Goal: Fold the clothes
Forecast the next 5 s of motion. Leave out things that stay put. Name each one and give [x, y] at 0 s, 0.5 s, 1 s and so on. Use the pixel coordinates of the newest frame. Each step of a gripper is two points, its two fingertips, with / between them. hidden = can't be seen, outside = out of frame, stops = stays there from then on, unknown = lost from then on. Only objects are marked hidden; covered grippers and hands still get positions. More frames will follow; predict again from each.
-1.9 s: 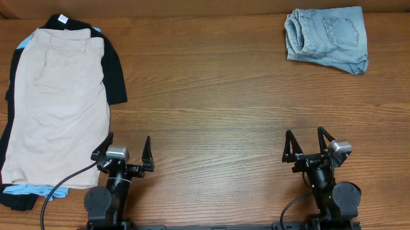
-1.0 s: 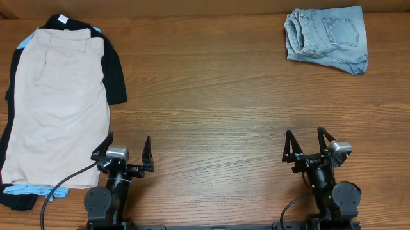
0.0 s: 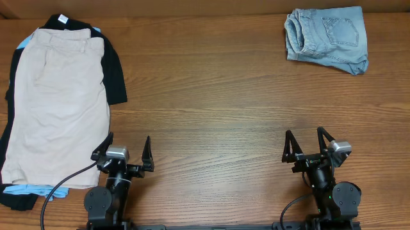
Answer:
beige shorts: [59, 111] [59, 111] [59, 111] [59, 111] [59, 111] [59, 111] [59, 111] [59, 111] [59, 111] [68, 110] [154, 102]
robot's left gripper: [114, 134]/[148, 137] [114, 134]/[148, 137] [107, 129]/[143, 132] [94, 91]/[134, 93] [103, 53]/[137, 52] [90, 50]/[121, 50] [88, 63]/[112, 62] [95, 67]/[106, 66] [98, 67]/[98, 67] [107, 51]/[107, 51] [202, 57]/[202, 57]
robot's right gripper: [288, 132]/[317, 128] [288, 131]/[318, 127] [286, 131]/[317, 122] [285, 96]/[317, 88] [269, 61]/[295, 57] [267, 69]/[292, 68] [269, 72]/[292, 72] [268, 73]/[289, 74] [270, 73]/[288, 73] [306, 71]/[322, 74] [322, 80]/[339, 85]

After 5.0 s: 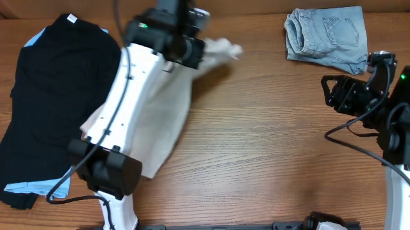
beige shorts: [154, 102] [178, 116] [181, 118] [181, 118] [181, 118] [181, 118] [188, 95] [206, 73] [215, 71] [200, 63] [188, 66]
robot's left gripper: [202, 57]/[202, 57] [223, 72]/[236, 80] [190, 38]/[215, 53] [213, 49]/[231, 66] [224, 61]/[236, 76] [224, 66]/[225, 67] [225, 20]/[225, 20] outside outside outside outside
robot's right gripper: [322, 80]/[339, 85] [317, 82]/[335, 88] [305, 83]/[323, 89] [300, 87]/[321, 94] [304, 88]/[326, 95] [305, 87]/[326, 94] [305, 87]/[327, 95] [274, 95]/[293, 97] [231, 99]/[253, 100] [234, 99]/[259, 102] [220, 107]/[241, 105]

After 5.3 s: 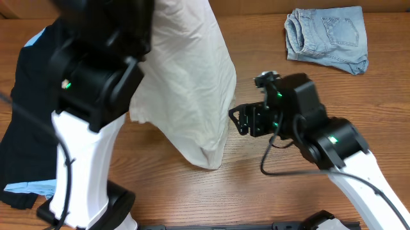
beige shorts: [184, 78] [210, 51] [199, 60] [195, 66] [195, 93] [204, 105] [199, 103] [195, 102] [195, 102] [192, 100] [188, 96]
robot's left gripper: outside outside outside outside [142, 15]/[142, 15] [167, 53]/[167, 53] [151, 55]/[152, 55] [145, 49]/[145, 49] [146, 46]/[146, 46] [146, 43]/[147, 43] [144, 39]/[144, 39]
robot's right gripper: [230, 114]/[253, 110] [198, 98]/[222, 94] [214, 88]/[238, 91] [235, 91]/[235, 91] [283, 92]/[283, 92] [271, 95]/[273, 95] [242, 117]/[255, 118] [227, 134]/[243, 132] [226, 139]/[242, 136] [227, 141]/[239, 138] [245, 130]/[247, 130]

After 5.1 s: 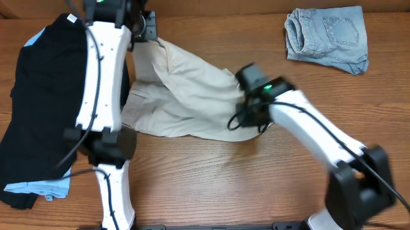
beige shorts: [187, 96] [177, 86] [167, 97] [200, 50] [236, 12] [222, 54] [219, 73] [217, 97] [217, 115] [217, 128] [217, 128]
robot's left gripper: [140, 31]/[141, 31] [89, 11]/[89, 11] [73, 24]/[73, 24] outside outside [144, 27]/[144, 27] [148, 66]/[148, 66] [150, 125]/[150, 125] [141, 166]/[161, 165] [141, 114]/[174, 114] [131, 60]/[163, 58]
robot's right gripper: [250, 117]/[251, 117] [336, 56]/[336, 56] [365, 67]/[365, 67] outside outside [320, 51]/[320, 51] [319, 81]/[319, 81] [314, 149]/[315, 149] [304, 158]/[322, 170] [306, 103]/[324, 111] [299, 63]/[316, 68]

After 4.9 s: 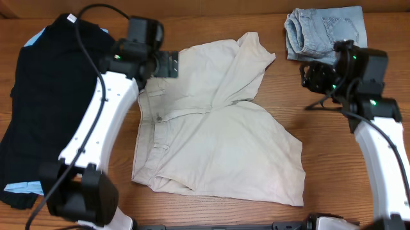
beige shorts: [217, 128] [217, 128] [212, 124] [207, 120] [202, 115] [202, 115] [202, 115] [202, 116] [202, 119] [202, 123] [202, 124]
robot's left gripper: [138, 61]/[170, 61] [132, 75]/[160, 73] [151, 79]/[155, 78] [151, 40]/[151, 40] [159, 49]/[159, 49] [156, 51]/[156, 51] [156, 51]/[156, 51] [136, 55]/[136, 55] [133, 80]/[134, 80] [135, 87]/[135, 87] [136, 84]/[136, 84]
robot's right gripper: [301, 66]/[318, 71] [295, 67]/[311, 71] [294, 69]/[310, 73] [287, 65]/[303, 69] [253, 57]/[266, 60] [254, 53]/[265, 58] [254, 59]/[255, 60] [266, 65]/[266, 65] [269, 114]/[276, 116] [258, 72]/[276, 74] [236, 74]/[257, 69]

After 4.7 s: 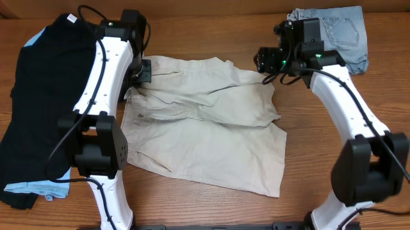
beige shorts: [202, 124] [202, 123] [202, 119] [199, 122] [199, 123] [199, 123] [199, 122] [199, 107] [199, 97] stops
robot's left gripper: [135, 86]/[135, 86] [136, 84]/[136, 84] [137, 66]/[137, 66] [135, 56]/[136, 56] [136, 57]/[136, 57] [136, 56]/[136, 56] [135, 56]/[136, 56] [136, 37]/[136, 37] [129, 34]/[157, 31] [113, 38]/[148, 35] [94, 71]/[134, 67]
robot's right gripper: [254, 60]/[274, 60] [226, 81]/[241, 74] [242, 65]/[242, 65] [207, 119]/[221, 114] [245, 78]/[268, 80] [258, 82]/[273, 87] [251, 85]/[253, 86] [282, 46]/[283, 46] [270, 39]/[295, 43] [279, 61]/[306, 72] [251, 114]/[283, 122]

